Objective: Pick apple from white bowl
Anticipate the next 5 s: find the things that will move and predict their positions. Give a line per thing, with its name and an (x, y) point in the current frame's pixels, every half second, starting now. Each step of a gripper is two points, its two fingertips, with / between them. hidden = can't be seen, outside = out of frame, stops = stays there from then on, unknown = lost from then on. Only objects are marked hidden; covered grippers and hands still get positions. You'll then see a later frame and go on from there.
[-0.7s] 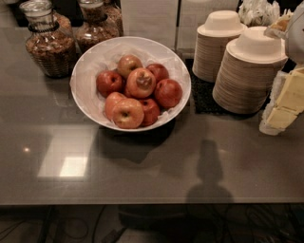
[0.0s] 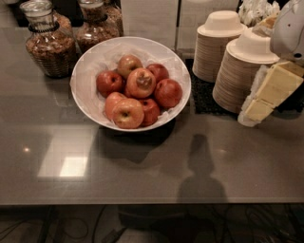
robot gripper with yellow fingers: (246, 122)/(254, 30) (201, 94)/(227, 19) (185, 83)/(218, 13) (174, 84)/(207, 16) (143, 94)/(176, 30) (126, 97)/(161, 38) (119, 100)/(153, 47) (117, 101)/(150, 50) (114, 101)/(150, 54) (112, 101)/(150, 58) (121, 96)/(148, 65)

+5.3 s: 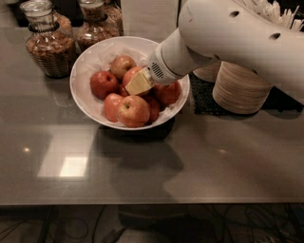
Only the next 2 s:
red apple with a bruise: (137, 82) (137, 82) (137, 82) (148, 65) (159, 49)
robot gripper with yellow fingers: (129, 92)/(145, 71) (129, 92)/(144, 71) (128, 92)/(144, 71) (140, 74)/(155, 54) (152, 56)/(166, 37)

